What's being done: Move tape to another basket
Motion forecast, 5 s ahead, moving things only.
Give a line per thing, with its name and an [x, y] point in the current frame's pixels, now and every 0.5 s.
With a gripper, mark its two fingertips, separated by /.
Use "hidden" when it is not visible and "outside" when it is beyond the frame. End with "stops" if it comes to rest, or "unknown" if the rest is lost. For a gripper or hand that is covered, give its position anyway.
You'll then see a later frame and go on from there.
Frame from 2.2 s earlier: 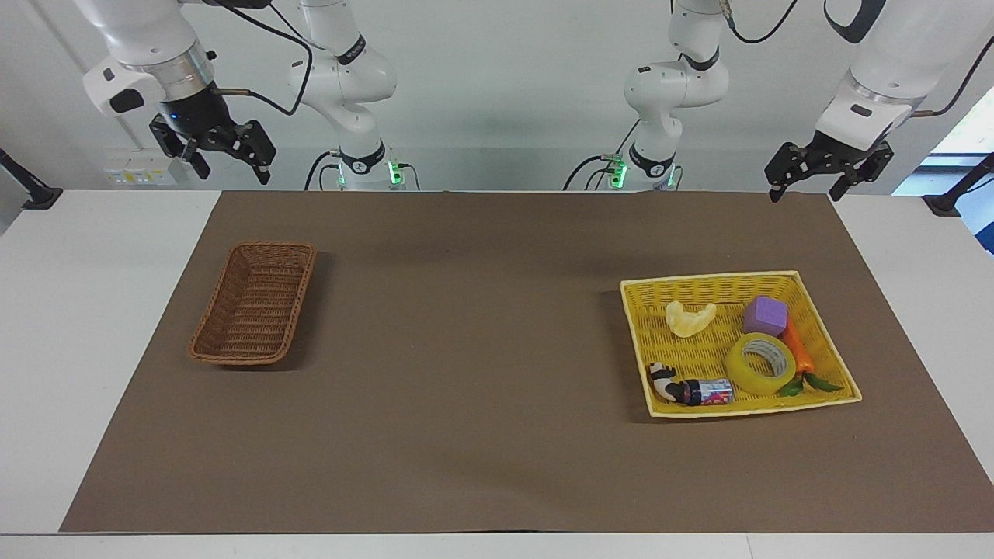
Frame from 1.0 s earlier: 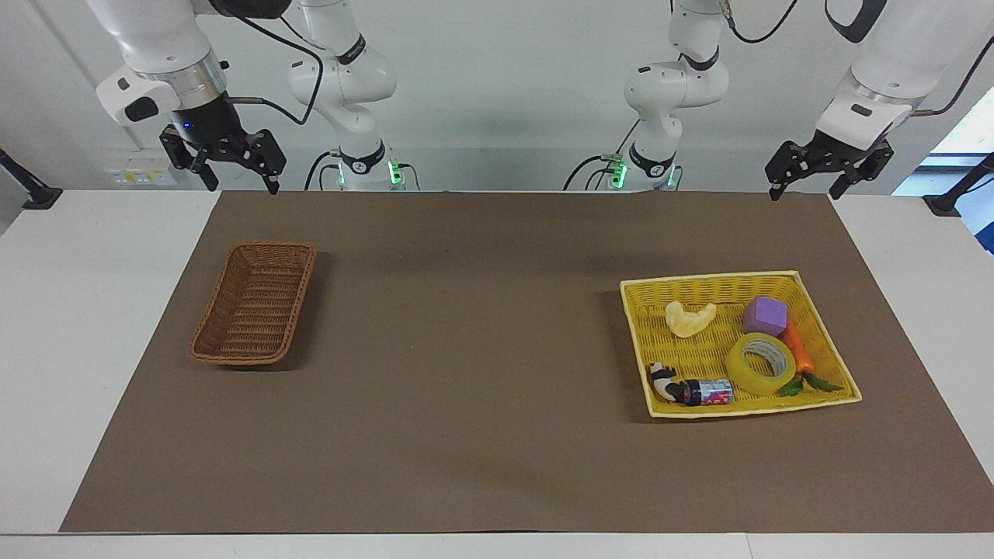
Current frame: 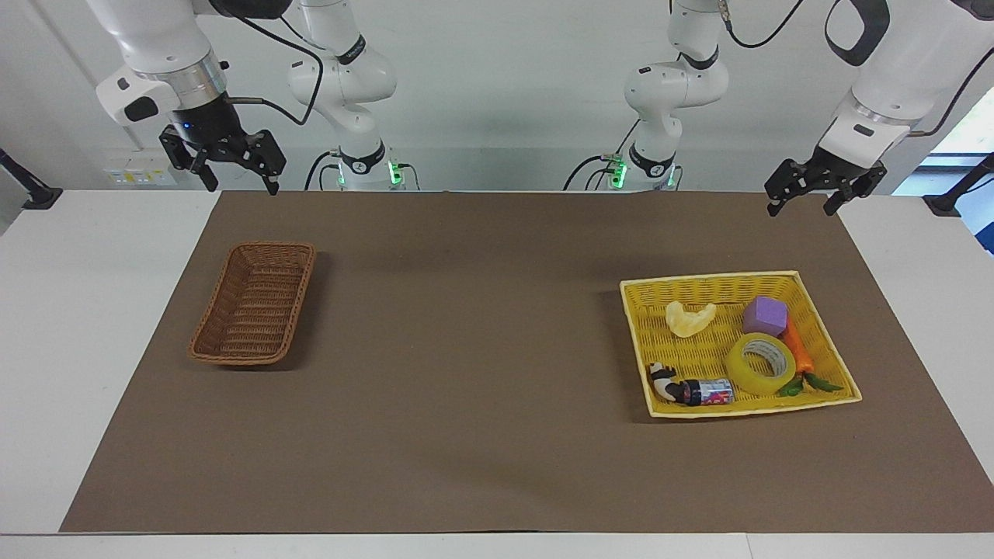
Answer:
yellow tape roll: [760, 363] [760, 363] [760, 363] [760, 363] [760, 363] [759, 363] [757, 361] [756, 360] [753, 356] [750, 352] [764, 342]
robot's left gripper: [774, 213]/[827, 211] [786, 252]/[833, 247] [771, 294]/[814, 288] [760, 321]/[799, 312] [763, 337]/[791, 329] [756, 345]/[779, 338] [754, 347]/[771, 342] [763, 350]/[784, 343] [761, 352]/[782, 346] [761, 354]/[769, 352] [779, 344]/[788, 341]

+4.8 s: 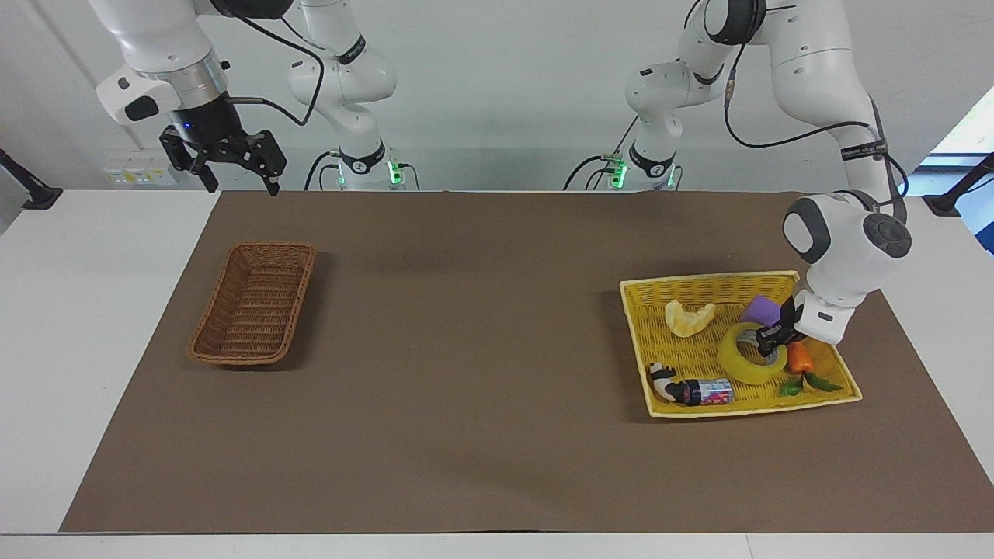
yellow tape roll: [752, 353] [780, 328] [761, 297] [663, 290] [579, 264] [512, 234] [487, 225] [479, 220] [470, 215] stops
robot's left gripper: [771, 351]/[779, 349] [792, 330]/[801, 327] [777, 301]/[787, 299] [683, 295]/[694, 293] [596, 270]/[607, 268] [526, 242]/[536, 242] [499, 233]/[509, 234] [491, 228]/[501, 229] [483, 222]/[493, 223] stops
robot's right gripper: [217, 189]/[274, 192] [219, 189]/[276, 192] [236, 192]/[291, 191] [265, 195]/[317, 193] [320, 194]/[367, 195] [363, 210]/[405, 207] [394, 223]/[434, 218] [394, 227]/[428, 219] [427, 221]/[464, 211] [430, 216]/[468, 205] [449, 213]/[461, 209]

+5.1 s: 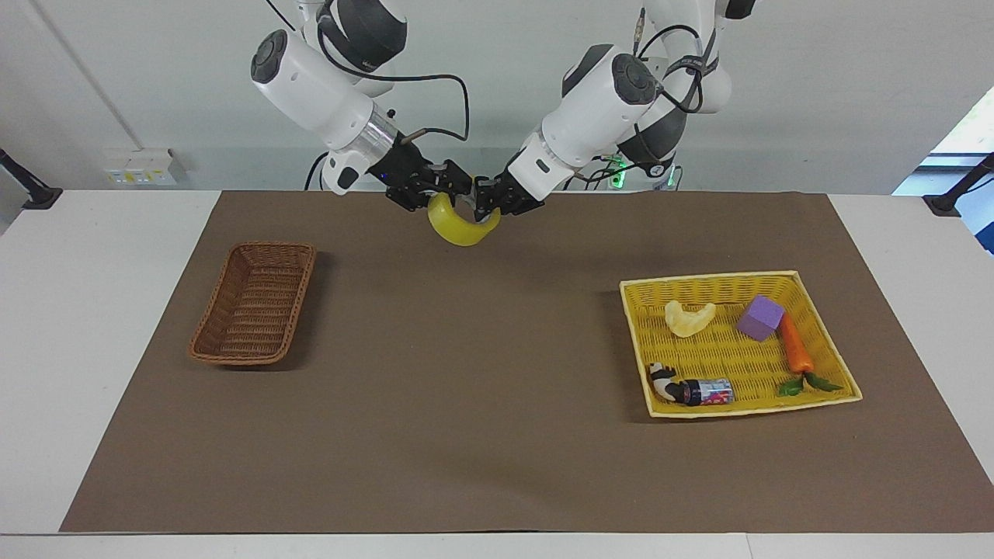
yellow tape roll: [464, 210] [461, 206] [444, 211] [348, 242] [287, 273] [258, 297] [255, 287] [259, 285] [259, 288] [253, 293] [250, 295]
robot's left gripper: [477, 218]/[486, 219] [475, 208]/[511, 215] [518, 225]/[556, 229] [613, 267]/[650, 261] [699, 270]/[742, 268] [737, 249]/[787, 247] [767, 232]/[819, 230] [767, 230]/[819, 228] [776, 204]/[830, 202] [785, 197]/[838, 195] [785, 197]/[839, 195]
robot's right gripper: [450, 213]/[460, 210] [451, 214]/[451, 214] [444, 217]/[444, 217] [325, 253]/[325, 253] [262, 299]/[262, 299] [254, 301]/[254, 301] [250, 290]/[250, 290] [253, 290]/[253, 290] [239, 291]/[265, 288] [220, 294]/[255, 290] [202, 297]/[249, 292]

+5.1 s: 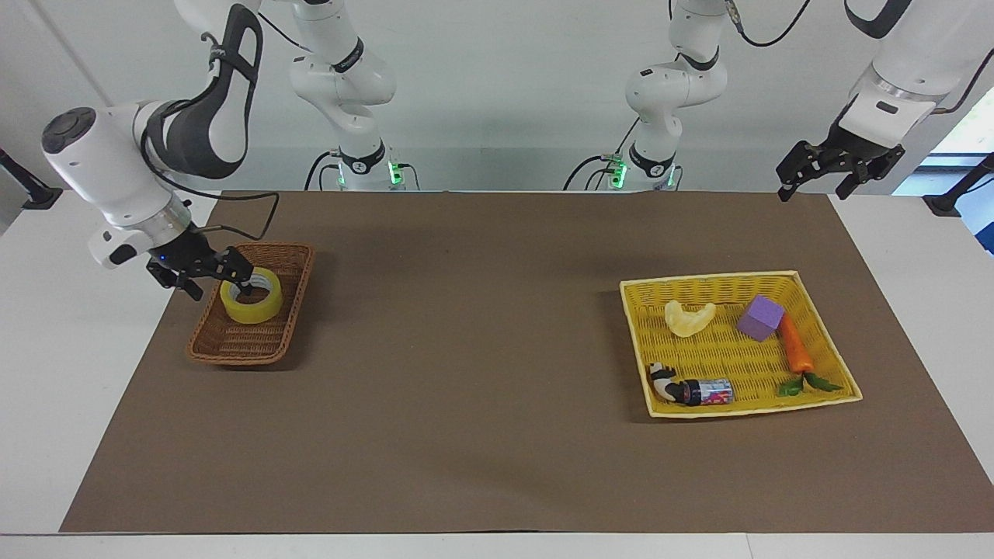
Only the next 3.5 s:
robot's right gripper: [207, 292]/[255, 289] [257, 232]/[308, 236] [219, 166]/[273, 171] [230, 180]/[283, 182] [214, 173]/[270, 177] [210, 174]/[266, 178] [200, 172]/[255, 177] [201, 171]/[256, 176]

